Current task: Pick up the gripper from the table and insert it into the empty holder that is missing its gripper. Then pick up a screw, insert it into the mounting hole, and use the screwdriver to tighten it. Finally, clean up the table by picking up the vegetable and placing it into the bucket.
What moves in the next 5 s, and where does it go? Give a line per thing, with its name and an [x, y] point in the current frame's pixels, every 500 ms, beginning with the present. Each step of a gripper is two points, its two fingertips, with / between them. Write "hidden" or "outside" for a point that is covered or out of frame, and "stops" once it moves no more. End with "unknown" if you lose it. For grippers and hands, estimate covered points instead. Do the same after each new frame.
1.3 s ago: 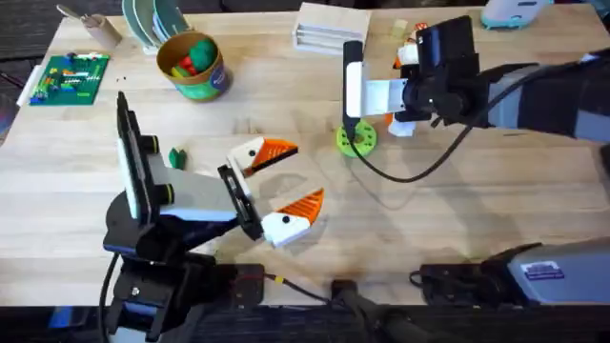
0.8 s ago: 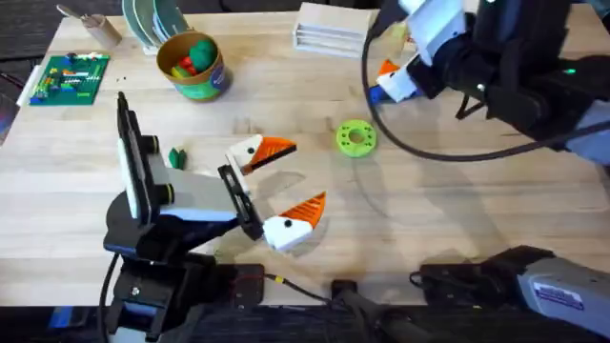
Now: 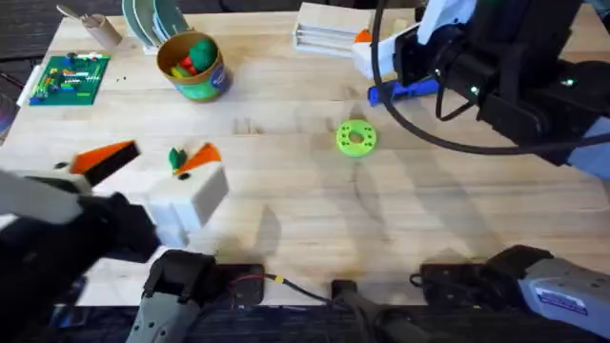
green toy vegetable bundle: [178, 169] [178, 169] [178, 169] [178, 169] [178, 169] [175, 165] [168, 156] [161, 148] [158, 64] [181, 55] [186, 62]
left gripper: [136, 145]/[210, 144] [114, 141]/[186, 131] [132, 164]/[194, 150] [143, 169]/[199, 154] [154, 174]/[203, 158] [159, 172]/[199, 158] [157, 161]/[182, 152] [155, 149]/[165, 145] [151, 62]/[161, 56] [172, 52]/[183, 44] [163, 53]/[193, 37]

